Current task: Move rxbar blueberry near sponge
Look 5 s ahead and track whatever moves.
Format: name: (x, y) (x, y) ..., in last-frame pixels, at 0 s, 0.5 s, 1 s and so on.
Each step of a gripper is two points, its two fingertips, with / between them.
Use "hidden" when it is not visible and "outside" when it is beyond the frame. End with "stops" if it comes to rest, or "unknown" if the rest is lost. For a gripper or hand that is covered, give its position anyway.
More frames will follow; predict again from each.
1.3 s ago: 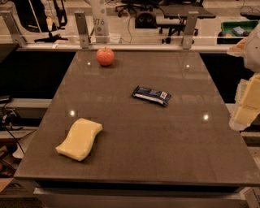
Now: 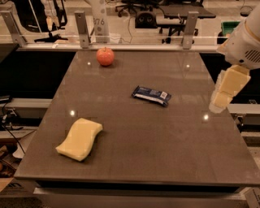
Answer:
white robot gripper with yellow fingers: (215, 110)/(218, 86) (206, 104)/(210, 83) (197, 102)/(202, 82) (189, 101)/(193, 83) (177, 104)/(182, 85) (167, 108)/(171, 89) (158, 112)/(163, 92) (156, 113)/(160, 93) (152, 112)/(157, 92) (151, 109)/(156, 92) (152, 105)/(155, 92)

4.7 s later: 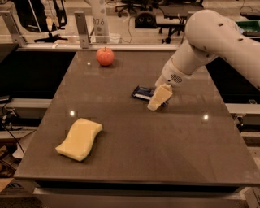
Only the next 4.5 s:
dark blue rxbar blueberry bar: (152, 96) (151, 96) (147, 96) (140, 96) (133, 96) (122, 104) (114, 112) (111, 117) (109, 119) (110, 122)
white robot gripper with yellow fingers: (151, 108)/(156, 91) (152, 103)/(154, 92) (148, 102)/(150, 92) (142, 103)/(144, 92) (136, 103)/(138, 93) (125, 112)/(126, 100) (117, 120)/(119, 108) (114, 125)/(115, 113) (112, 128)/(113, 115) (111, 130)/(115, 110)

